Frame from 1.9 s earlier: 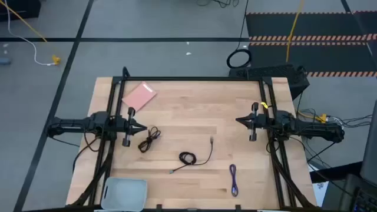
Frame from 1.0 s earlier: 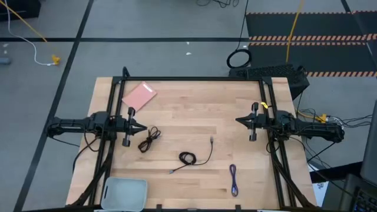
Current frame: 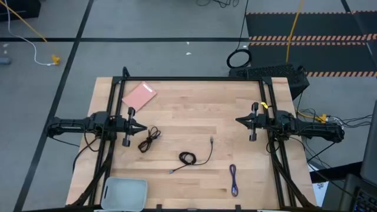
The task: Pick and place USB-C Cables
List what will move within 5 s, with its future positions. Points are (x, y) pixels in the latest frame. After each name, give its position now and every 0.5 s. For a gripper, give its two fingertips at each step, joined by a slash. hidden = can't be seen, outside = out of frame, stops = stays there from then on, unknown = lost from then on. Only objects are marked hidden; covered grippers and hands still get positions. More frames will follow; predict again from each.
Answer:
robot's left gripper: (147, 128)/(147, 129) (147, 128)/(147, 129) (147, 128)/(147, 129) (135, 120)/(135, 121) (122, 109)/(121, 110) (126, 102)/(126, 103) (126, 101)/(126, 102) (126, 101)/(126, 102) (127, 101)/(127, 102) (135, 105)/(135, 107) (141, 109)/(141, 110)
robot's right gripper: (235, 121)/(235, 121) (235, 121)/(235, 121) (235, 121)/(235, 121) (235, 121)/(235, 121) (235, 121)/(235, 121) (235, 120)/(235, 120) (246, 108)/(246, 108) (244, 93)/(244, 93) (234, 85)/(234, 85) (224, 91)/(224, 91) (220, 97)/(220, 97)

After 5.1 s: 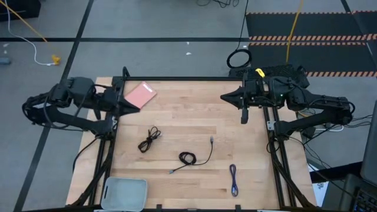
robot's left gripper: (142, 110)/(142, 111) (150, 111)/(150, 112) (151, 116)/(150, 118) (150, 116)/(150, 117) (150, 121)/(150, 122) (145, 127)/(145, 128) (141, 125)/(141, 126) (140, 127)/(141, 128) (143, 131)/(144, 132) (143, 132)/(146, 136) (140, 135)/(146, 141)

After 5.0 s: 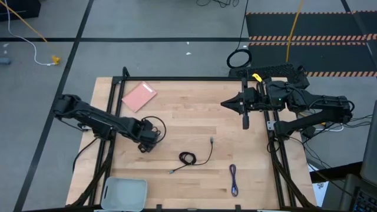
black cable bundled in a bow: (150, 140) (150, 140) (150, 140) (150, 140) (149, 140) (149, 140) (149, 140) hidden (147, 132) (141, 129) (138, 139)
robot's left gripper: (140, 135)/(146, 141) (140, 136)/(147, 142) (143, 138)/(148, 143) (144, 140)/(147, 143) (145, 141)/(146, 142) (145, 141)/(146, 142) (146, 144)/(147, 144) (142, 141)/(143, 142) (138, 134)/(138, 135) (133, 132)/(133, 133) (130, 140)/(130, 141)
robot's right gripper: (221, 105)/(221, 105) (221, 105)/(221, 105) (221, 105)/(221, 105) (221, 105)/(221, 105) (221, 105)/(221, 105) (221, 105)/(221, 105) (221, 105)/(221, 105) (221, 106)/(221, 106) (221, 110)/(221, 110) (218, 116)/(218, 116) (214, 129)/(214, 129)

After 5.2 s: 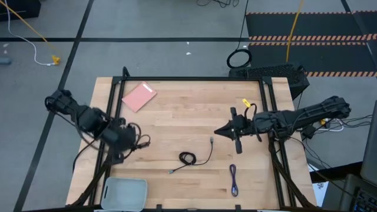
black cable bundled in a bow: (136, 144) (130, 164) (125, 184) (123, 192) (127, 192) stops
robot's left gripper: (128, 148)/(128, 149) (124, 170)/(124, 171) (115, 191)/(115, 192) (115, 198)/(115, 199) (119, 192)/(119, 193) (124, 193)/(123, 194) (122, 192)/(122, 193) (123, 190)/(123, 192) (124, 187)/(123, 194) (125, 185)/(124, 190) (116, 169)/(115, 171)

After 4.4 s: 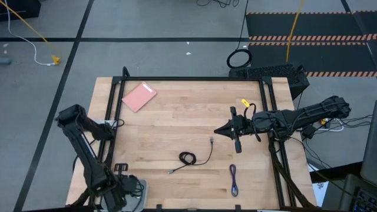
robot's left gripper: (126, 186)/(125, 192) (117, 173)/(117, 175) (116, 158)/(116, 158) (130, 145)/(130, 145) (145, 134)/(145, 135) (155, 128)/(155, 129) (158, 127)/(158, 128) stops
robot's right gripper: (214, 131)/(214, 131) (214, 131)/(214, 131) (214, 132)/(214, 132) (217, 140)/(217, 140) (219, 142)/(219, 142) (221, 136)/(221, 136) (213, 129)/(213, 129) (207, 133)/(207, 133) (205, 135)/(205, 135) (210, 146)/(210, 146) (210, 153)/(209, 152)

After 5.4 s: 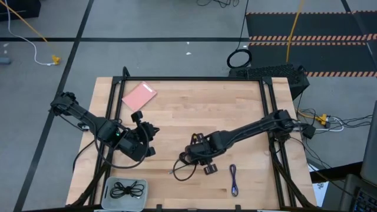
coiled black cable with loose ends: (191, 157) (191, 157) (190, 156) (189, 155) (189, 153) (192, 147) (195, 140) (198, 134) (200, 132) stops
robot's left gripper: (159, 128)/(159, 129) (159, 128)/(159, 129) (159, 128)/(159, 129) (159, 128)/(159, 129) (159, 128)/(159, 129) (161, 130)/(162, 131) (167, 132)/(167, 133) (180, 138)/(181, 140) (193, 138)/(193, 148) (197, 131)/(198, 142) (200, 133)/(200, 140)
robot's right gripper: (199, 159)/(198, 155) (191, 168)/(189, 162) (192, 169)/(188, 162) (193, 166)/(191, 162) (193, 165)/(192, 164) (192, 162)/(191, 161) (196, 151)/(195, 148) (201, 144)/(200, 141) (203, 140)/(202, 138) stops

